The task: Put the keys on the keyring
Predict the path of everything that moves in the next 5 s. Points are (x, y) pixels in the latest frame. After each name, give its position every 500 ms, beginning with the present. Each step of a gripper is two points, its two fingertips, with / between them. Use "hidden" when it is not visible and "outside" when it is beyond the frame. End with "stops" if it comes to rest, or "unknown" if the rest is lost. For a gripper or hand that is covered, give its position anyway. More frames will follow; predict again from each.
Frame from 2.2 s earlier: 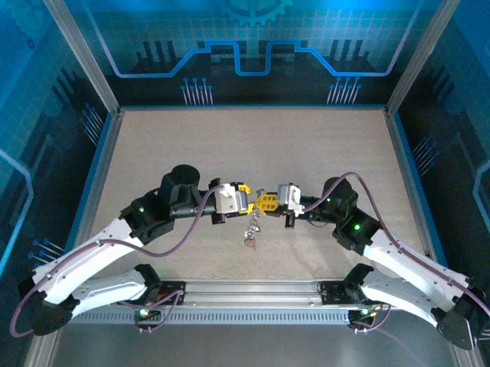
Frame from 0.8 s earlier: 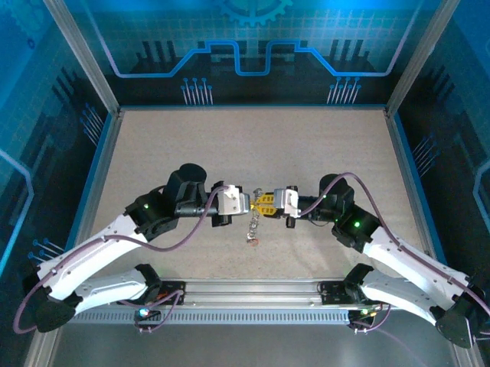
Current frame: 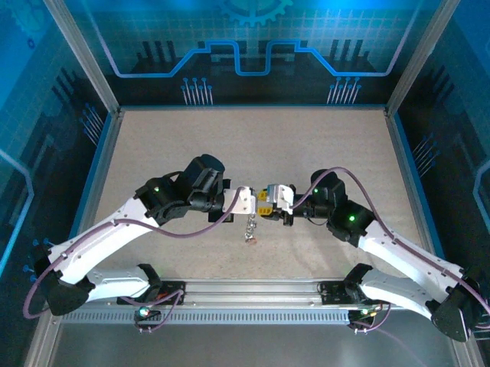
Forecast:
key with yellow tag: (253, 206) (254, 208) (253, 208) (257, 210) (253, 213) (252, 216) (256, 216) (256, 215) (258, 212) stops
robot's right gripper: (255, 208)/(256, 199) (253, 211)/(253, 204) (253, 207)/(253, 207) (254, 205)/(254, 205) (256, 213)/(257, 206) (252, 214)/(253, 206) (249, 212)/(250, 206) (249, 209)/(249, 209) (255, 206)/(255, 206) stops

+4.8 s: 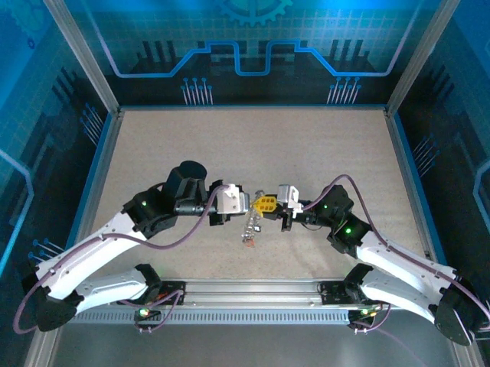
large metal keyring with tagged keys: (254, 216) (253, 215) (251, 214) (250, 214) (250, 213) (248, 213) (249, 213) (250, 211) (245, 210) stops
key with yellow tag: (257, 210) (256, 210) (255, 210) (255, 210) (254, 209) (252, 209) (254, 208) (253, 207) (249, 206) stops
robot's left gripper: (250, 202)/(250, 206) (251, 205)/(251, 205) (249, 204)/(249, 204) (247, 206)/(247, 206) (246, 208)/(246, 208) (241, 202)/(240, 209) (243, 195)/(244, 203) (245, 197)/(246, 203) (249, 202)/(249, 202) (241, 200)/(241, 201) (240, 203)/(240, 204)

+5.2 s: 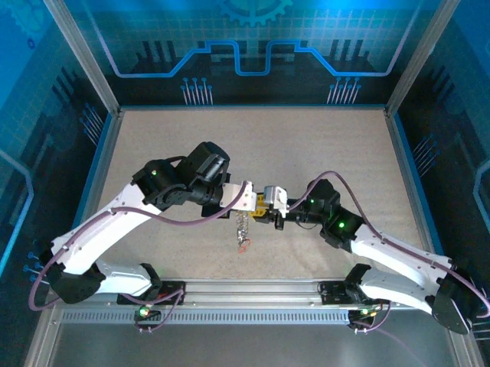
robot's left gripper: (240, 204)/(240, 204) (242, 204)/(242, 206) (236, 194)/(237, 201) (242, 194)/(243, 204) (244, 197)/(245, 206) (243, 203)/(243, 203) (243, 204)/(243, 205) (242, 207)/(242, 207) (242, 204)/(242, 213) (244, 203)/(244, 210) (244, 209)/(244, 209)

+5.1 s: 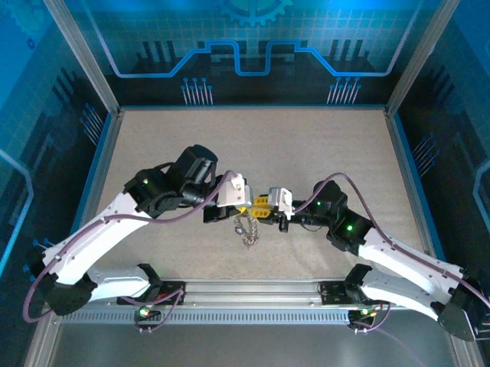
key with yellow tag: (251, 212) (253, 215) (254, 216) (254, 217) (252, 213) (250, 212) (249, 209) (249, 209) (250, 208) (249, 208) (243, 205)
robot's left gripper: (244, 208)/(244, 208) (247, 211)/(247, 211) (246, 212)/(246, 212) (247, 208)/(247, 208) (244, 210)/(244, 211) (243, 209)/(243, 209) (235, 206)/(236, 217) (240, 197)/(241, 205) (242, 199)/(242, 206) (242, 204)/(242, 204) (237, 203)/(237, 204)

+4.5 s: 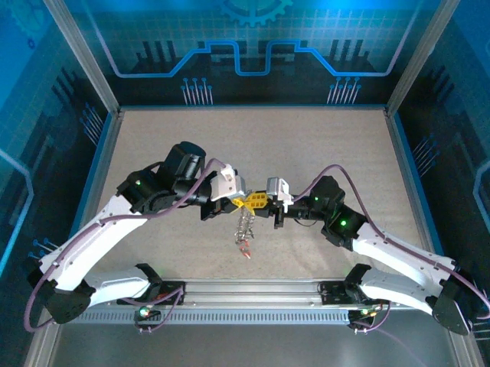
robot's left gripper: (242, 203)/(242, 204) (237, 203)/(237, 203) (234, 210)/(234, 210) (234, 208)/(234, 208) (235, 206)/(235, 206) (231, 207)/(232, 224) (242, 199)/(247, 218) (246, 206)/(249, 220) (247, 214)/(247, 218) (240, 215)/(241, 217) (239, 210)/(239, 212)
robot's right gripper: (246, 202)/(246, 202) (248, 208)/(249, 200) (244, 211)/(244, 204) (241, 212)/(242, 203) (239, 205)/(239, 205) (246, 205)/(246, 204) (249, 205)/(249, 205) (247, 205)/(247, 205) (246, 204)/(246, 204) (247, 206)/(247, 206) (246, 209)/(246, 209)

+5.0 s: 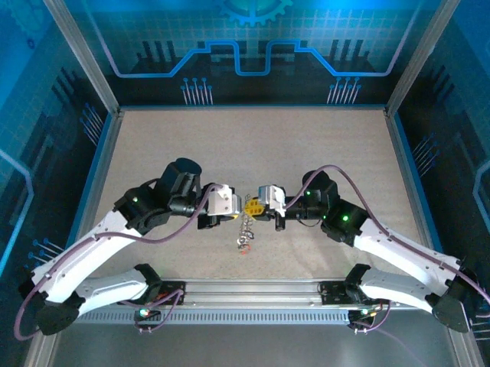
large metal keyring with tagged keys: (247, 219) (247, 215) (240, 209) (267, 182) (283, 174) (306, 186) (298, 181) (282, 173) (273, 171) (263, 173) (260, 173)
key with yellow tag: (250, 214) (249, 212) (239, 199) (266, 172) (289, 164) (309, 172) (295, 166) (272, 158) (255, 158) (237, 164) (232, 162)
robot's left gripper: (239, 210)/(239, 212) (239, 205)/(239, 206) (238, 187)/(238, 188) (261, 155)/(260, 156) (289, 152)/(288, 153) (314, 166)/(313, 167) (297, 165)/(296, 166) (272, 151)/(272, 152) (252, 150)/(251, 151) (228, 162)/(227, 165) (192, 154)/(207, 173)
robot's right gripper: (246, 209)/(246, 209) (247, 208)/(247, 207) (266, 209)/(271, 193) (280, 200)/(300, 172) (319, 181)/(350, 169) (335, 179)/(368, 174) (341, 179)/(374, 176) (339, 180)/(372, 176) (336, 181)/(368, 176) (333, 182)/(365, 177) (330, 180)/(361, 175)

